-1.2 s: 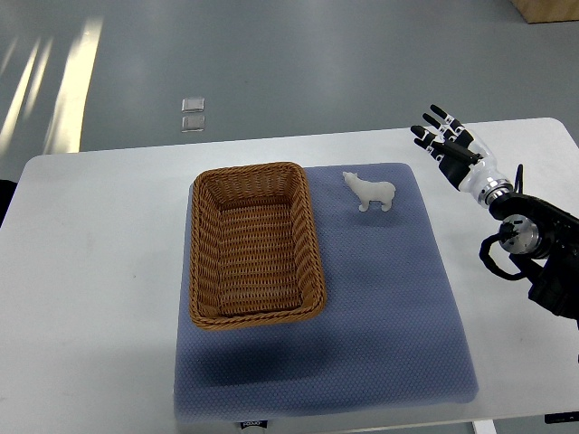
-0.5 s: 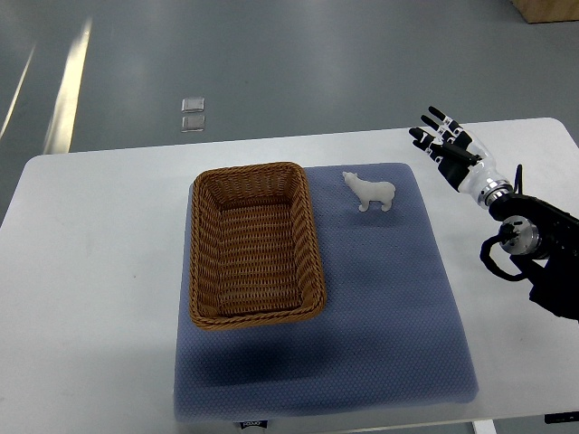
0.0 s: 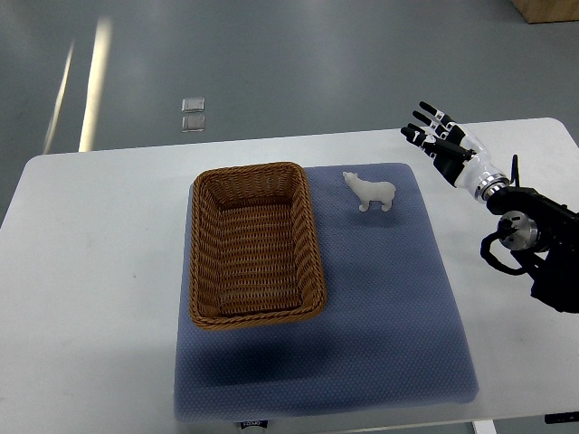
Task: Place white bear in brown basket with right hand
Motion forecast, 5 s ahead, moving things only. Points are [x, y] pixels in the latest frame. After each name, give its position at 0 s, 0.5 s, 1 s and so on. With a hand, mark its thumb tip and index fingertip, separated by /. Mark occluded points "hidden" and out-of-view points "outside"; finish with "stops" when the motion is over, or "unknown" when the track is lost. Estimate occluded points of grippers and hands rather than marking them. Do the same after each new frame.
white toy bear: [371, 191] [371, 191] [371, 191] [371, 191] [370, 188] [364, 175] [327, 149] [260, 177] [238, 218] [225, 231] [225, 231]
right robot hand: [408, 138]/[404, 130] [383, 171]/[384, 149] [372, 198]/[372, 158] [379, 207]/[372, 171] [382, 202]/[380, 177] [378, 186]/[380, 167] [345, 159]/[345, 140] [291, 182]/[278, 155] [278, 204]/[251, 162] [289, 165]/[280, 119] [376, 118]/[387, 108]

